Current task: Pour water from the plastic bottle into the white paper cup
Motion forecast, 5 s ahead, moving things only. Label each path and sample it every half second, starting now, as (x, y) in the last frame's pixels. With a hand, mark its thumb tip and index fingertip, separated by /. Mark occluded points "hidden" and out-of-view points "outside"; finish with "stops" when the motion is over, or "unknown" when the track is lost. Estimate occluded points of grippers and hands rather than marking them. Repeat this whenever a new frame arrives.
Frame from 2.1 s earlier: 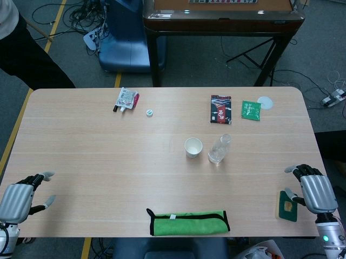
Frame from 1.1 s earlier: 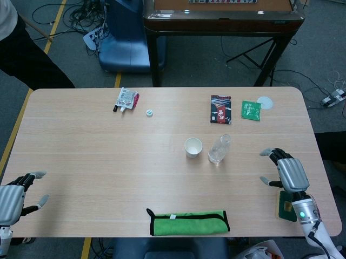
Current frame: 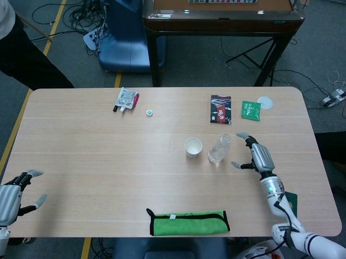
clear plastic bottle: (220, 149) (219, 149) (219, 149) (215, 151) (214, 151) (216, 149) (221, 147) (225, 145) (225, 144) stops
left robot hand: (46, 195)/(44, 172) (46, 195)/(44, 172) (45, 195)/(43, 173) (45, 195)/(43, 173) (45, 195)/(43, 173) (45, 195)/(43, 173) (45, 195)/(42, 172) (44, 194)/(41, 171) (42, 193)/(39, 170) stops
right robot hand: (231, 162)/(236, 134) (222, 161)/(224, 134) (215, 161)/(217, 134) (211, 162)/(212, 135) (210, 162)/(213, 140) (211, 160)/(214, 139) (218, 157)/(219, 137) (227, 155)/(224, 134) (229, 154)/(225, 134) (231, 154)/(225, 135) (232, 152)/(226, 134)
human hand: outside outside outside outside outside outside outside outside outside (12, 45)/(16, 43) (16, 38)/(10, 44)

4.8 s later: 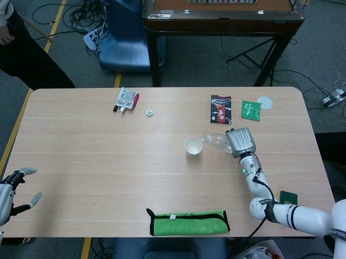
clear plastic bottle: (224, 142) (224, 141) (227, 139) (231, 139) (233, 139) (233, 138) (233, 138) (235, 137) (236, 137) (236, 137) (232, 140)
right robot hand: (232, 153)/(225, 134) (233, 151)/(226, 133) (235, 149)/(228, 131) (237, 148)/(230, 131) (238, 148)/(231, 131) (237, 147)/(230, 130) (236, 147)/(230, 130) (236, 146)/(230, 129) (237, 146)/(230, 129) (237, 146)/(230, 129) (235, 149)/(229, 131)
human hand: (15, 37)/(9, 43) (17, 39)/(11, 45) (11, 39)/(7, 46) (9, 36)/(7, 45) (14, 36)/(11, 43) (11, 36)/(8, 44) (7, 36)/(3, 44) (4, 33)/(1, 42) (6, 19)/(3, 30) outside outside

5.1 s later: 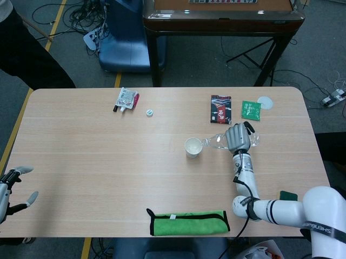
clear plastic bottle: (231, 140) (225, 143) (223, 144) (224, 147) (223, 151) stops
left robot hand: (38, 191)/(34, 168) (38, 192)/(34, 169) (41, 193)/(37, 170) (41, 193)/(38, 170) (42, 194)/(39, 171) (42, 194)/(39, 171) (42, 194)/(39, 172) (43, 194)/(40, 172) (45, 195)/(42, 172) (48, 196)/(46, 173) (51, 196)/(50, 174)
right robot hand: (234, 149)/(229, 132) (232, 153)/(227, 135) (229, 155)/(224, 135) (224, 158)/(222, 138) (220, 160)/(220, 140) (218, 161)/(221, 140) (221, 162)/(221, 138) (232, 163)/(228, 138) (254, 170)/(250, 143) (282, 185)/(279, 156) (296, 197)/(295, 166)

